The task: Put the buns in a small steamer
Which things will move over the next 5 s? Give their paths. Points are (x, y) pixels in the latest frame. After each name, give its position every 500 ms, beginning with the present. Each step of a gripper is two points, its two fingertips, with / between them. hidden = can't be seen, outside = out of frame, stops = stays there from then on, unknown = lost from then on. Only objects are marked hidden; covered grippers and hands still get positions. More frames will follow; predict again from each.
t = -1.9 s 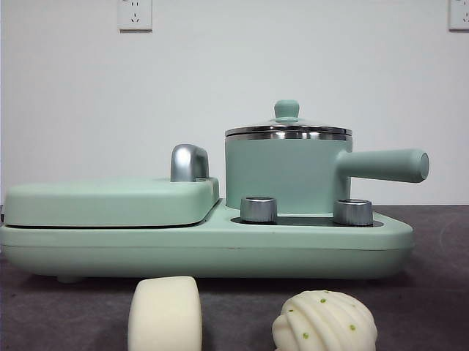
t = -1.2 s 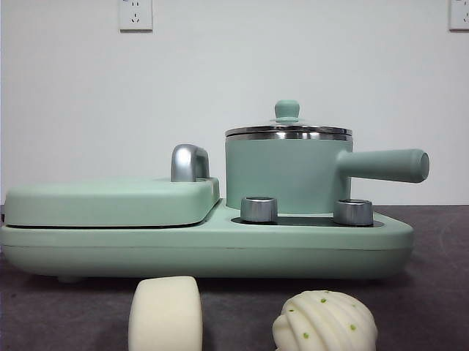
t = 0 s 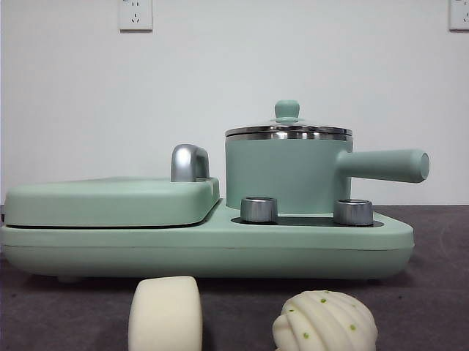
glass lid with green knob: (288, 123) (288, 123) (288, 123) (288, 123) (288, 123) (288, 123) (288, 123) (288, 123) (284, 106) (251, 86) (192, 93)
left gripper: outside (76, 0)/(88, 0) (95, 9)/(113, 0) (166, 32)/(196, 0) (220, 62)/(262, 23) (254, 93)/(304, 67) (270, 111)/(313, 98) (276, 117)/(304, 111) (273, 97)/(294, 93) (240, 74)/(261, 70) (184, 82)/(203, 79)

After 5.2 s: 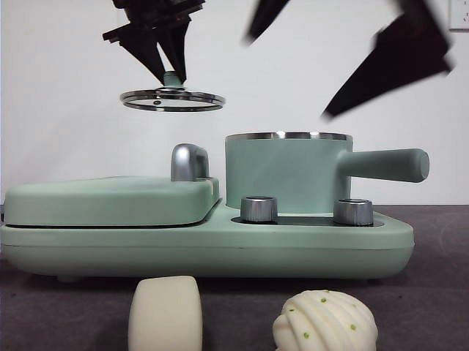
glass lid with green knob: (172, 96) (149, 98) (144, 98) (136, 99) (136, 99) (136, 99) (136, 99) (138, 99) (146, 99) stops
plain white rectangular bun: (165, 319) (165, 319) (185, 270) (237, 102) (268, 132) hidden hidden hidden hidden hidden hidden
swirled bun with green flecks: (325, 325) (325, 325) (325, 325) (325, 325) (325, 325) (325, 325) (325, 325) (325, 325) (325, 325) (325, 325) (324, 202)
left gripper: (165, 85)/(183, 83) (141, 88)/(159, 86) (137, 88)/(155, 86) (129, 89)/(147, 86) (130, 89)/(147, 86) (130, 89)/(147, 86) (130, 89)/(147, 86) (132, 89)/(149, 86) (139, 88)/(157, 86) stops
right gripper: (248, 41)/(326, 116) (89, 295)/(226, 288) (159, 282)/(212, 271) (220, 103)/(254, 106) (255, 141)/(281, 141) (251, 131)/(284, 136) (239, 97)/(291, 108) (313, 24)/(373, 54) (311, 274)/(385, 265) (308, 332)/(371, 311) (313, 212)/(356, 199)

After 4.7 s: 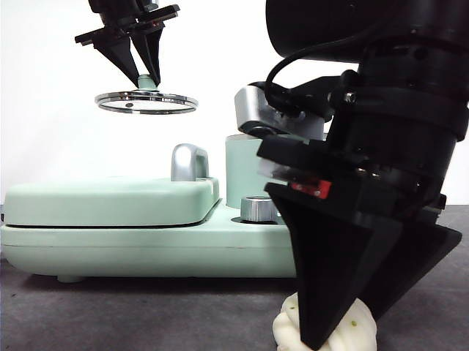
glass lid with green knob: (147, 99) (147, 99) (147, 99) (148, 99) (148, 99) (159, 97) (214, 90) (269, 79) (293, 96) (290, 115) (289, 120)
swirled bun with green flecks: (325, 325) (323, 124) hidden hidden hidden hidden hidden hidden hidden hidden hidden
left gripper: (139, 88)/(158, 86) (139, 88)/(158, 86) (140, 88)/(158, 86) (141, 88)/(159, 86) (142, 88)/(159, 86) (151, 87)/(169, 84) (203, 78)/(223, 75) (255, 66)/(279, 61) (280, 84)/(303, 79) (278, 104)/(301, 100) (278, 112)/(299, 109)
right gripper: (312, 348)/(366, 322) (313, 126)/(349, 121) (303, 136)/(332, 133) (293, 156)/(318, 155) (287, 124)/(332, 127) outside outside outside outside outside outside

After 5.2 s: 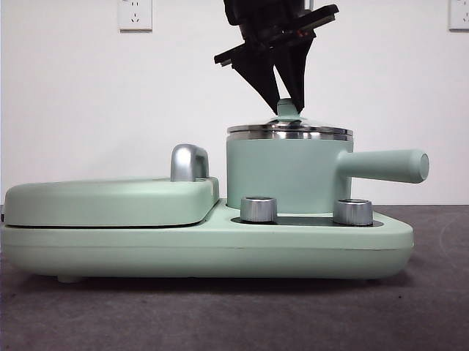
left gripper: (278, 115)/(300, 113) (272, 116)/(307, 109) (244, 12)/(286, 0) outside outside outside outside outside outside outside outside

